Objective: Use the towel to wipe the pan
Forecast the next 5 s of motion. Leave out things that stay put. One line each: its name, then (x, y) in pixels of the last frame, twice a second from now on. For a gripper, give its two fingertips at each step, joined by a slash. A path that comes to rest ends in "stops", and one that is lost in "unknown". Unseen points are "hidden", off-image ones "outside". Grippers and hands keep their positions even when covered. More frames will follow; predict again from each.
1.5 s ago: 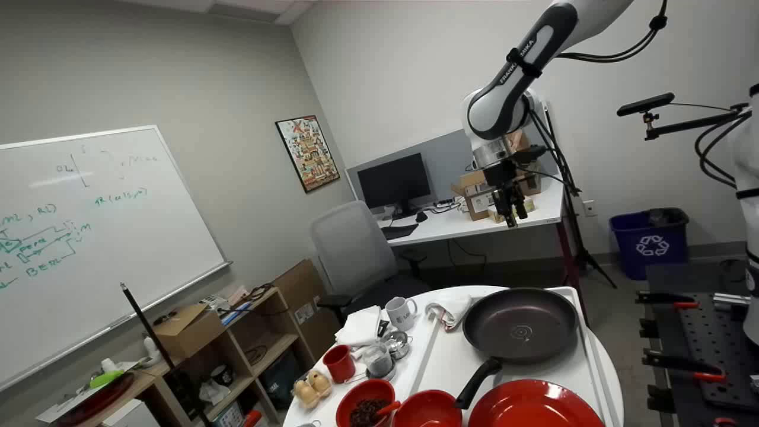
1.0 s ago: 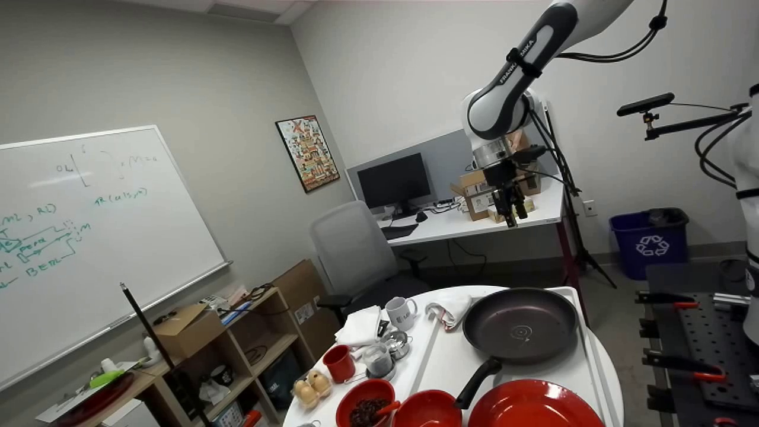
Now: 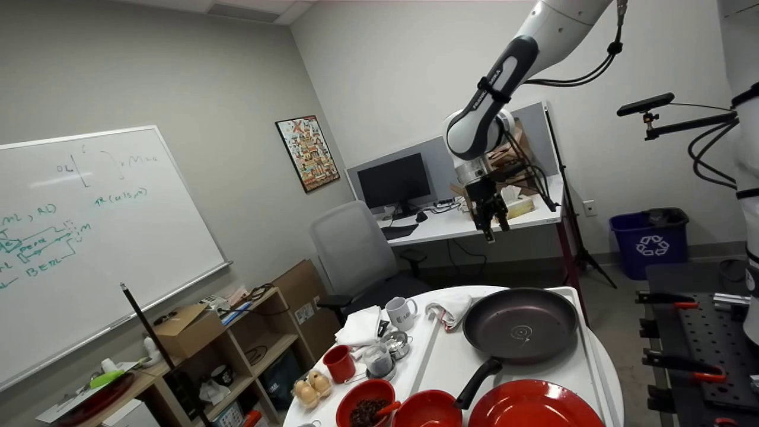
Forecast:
gripper: (506, 231)/(493, 242) (481, 244)/(463, 257) (474, 251)/(455, 264) (466, 263)/(446, 274) (468, 278)/(449, 291) (463, 282)/(447, 296) (456, 291)/(440, 304) (462, 291)/(449, 305) (462, 289)/(450, 304) (462, 287)/(450, 303) (460, 295)/(448, 310)

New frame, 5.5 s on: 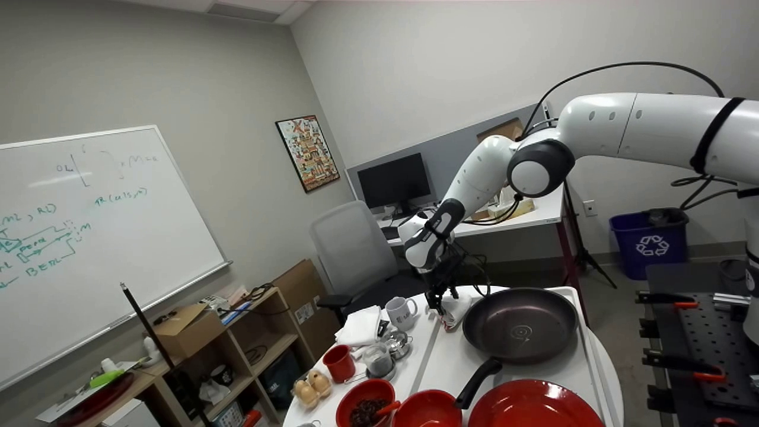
white towel with red stripes: (449, 312) (449, 312) (449, 311) (445, 307) (432, 297) (417, 291) (423, 309) (442, 323) (467, 327) (487, 316) (495, 313)
gripper: (457, 298)/(445, 314) (462, 301)/(451, 317) (460, 307)/(453, 317) (456, 310)/(454, 313) (438, 296)/(436, 298) (426, 292)/(425, 295) (433, 309)/(433, 312) (450, 326)/(452, 329) (477, 329)/(479, 331) (500, 316)/(503, 318) (505, 311)/(506, 313)

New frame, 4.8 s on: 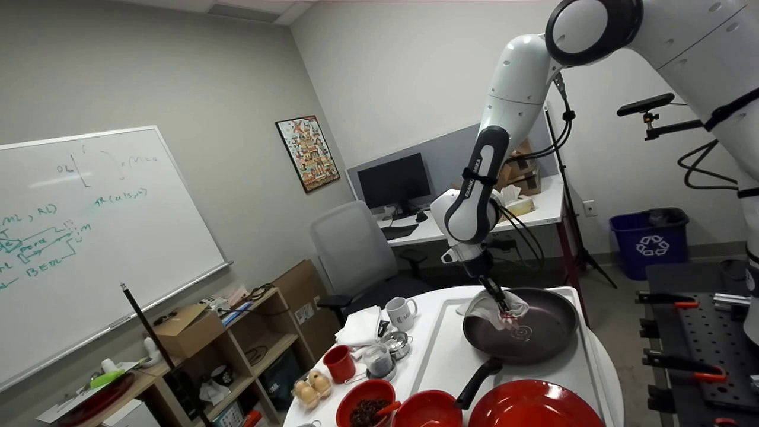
white towel with red stripes: (495, 308) (496, 320) (498, 331) (497, 329) (494, 319) (502, 312) (517, 308) (529, 309) (532, 314) (532, 320) (530, 327)
gripper: (504, 309)/(506, 311) (508, 322)/(508, 324) (513, 333)/(513, 335) (510, 331)/(510, 333) (508, 321)/(507, 323) (515, 314)/(514, 316) (531, 308)/(531, 311) (545, 309)/(546, 311) (545, 312)/(547, 315) (545, 320)/(548, 322) (545, 327)/(548, 328)

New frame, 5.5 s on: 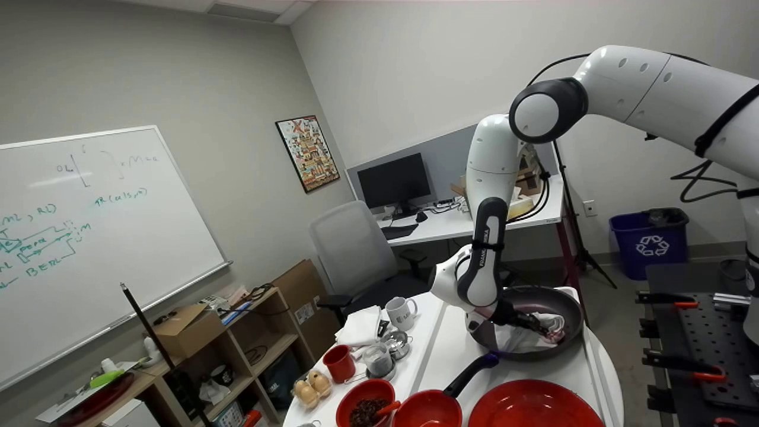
white towel with red stripes: (529, 333) (522, 336) (514, 338) (504, 341) (493, 341) (486, 340) (479, 334) (473, 324) (474, 316) (479, 306) (491, 300)
black frying pan: (521, 329) (518, 329) (515, 330) (510, 330) (505, 330) (502, 330) (499, 329) (498, 326) stops
gripper: (542, 332)/(546, 332) (538, 335)/(542, 336) (529, 341)/(533, 342) (516, 346)/(519, 347) (503, 348)/(506, 349) (493, 347)/(496, 349) (485, 342)/(487, 345) (481, 331)/(483, 334) (482, 319)/(484, 322) (487, 311)/(489, 314) (501, 302)/(503, 305)

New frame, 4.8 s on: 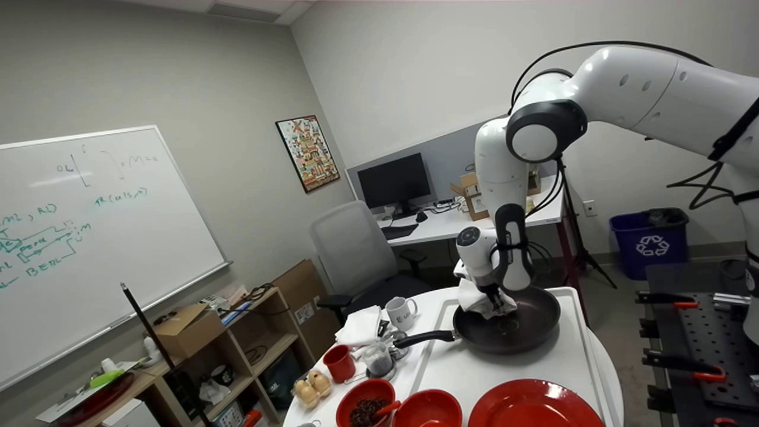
white towel with red stripes: (485, 300) (500, 299) (506, 304) (502, 315) (488, 319) (474, 316) (455, 316) (428, 313) (425, 326) (428, 342) (431, 359)
gripper: (495, 304)/(497, 308) (511, 300)/(513, 303) (517, 304)/(520, 307) (513, 315)/(516, 317) (496, 321)/(499, 323) (480, 317)/(483, 320) (459, 316)/(462, 320) (440, 312)/(441, 316) (434, 316)/(434, 320) (437, 334)/(437, 338) (445, 359)/(445, 362)

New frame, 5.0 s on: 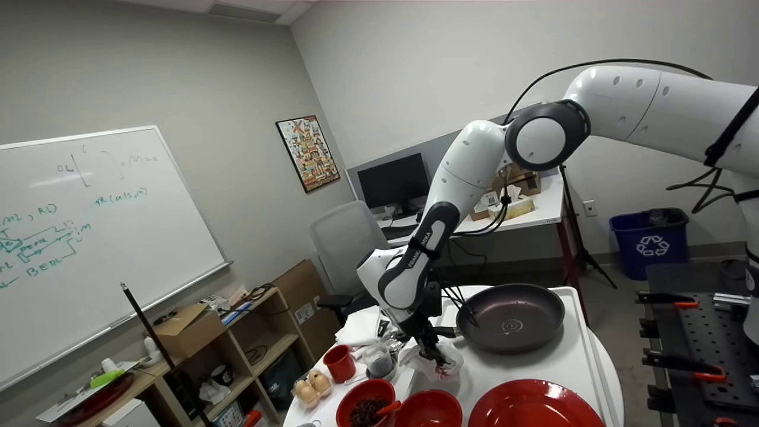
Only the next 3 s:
white towel with red stripes: (431, 359) (440, 376) stops
gripper: (445, 359)/(445, 362) (454, 372)/(455, 376) (453, 365)/(454, 379) (438, 348)/(439, 372) (444, 320)/(444, 342) (482, 289)/(483, 308) (502, 281)/(502, 300)

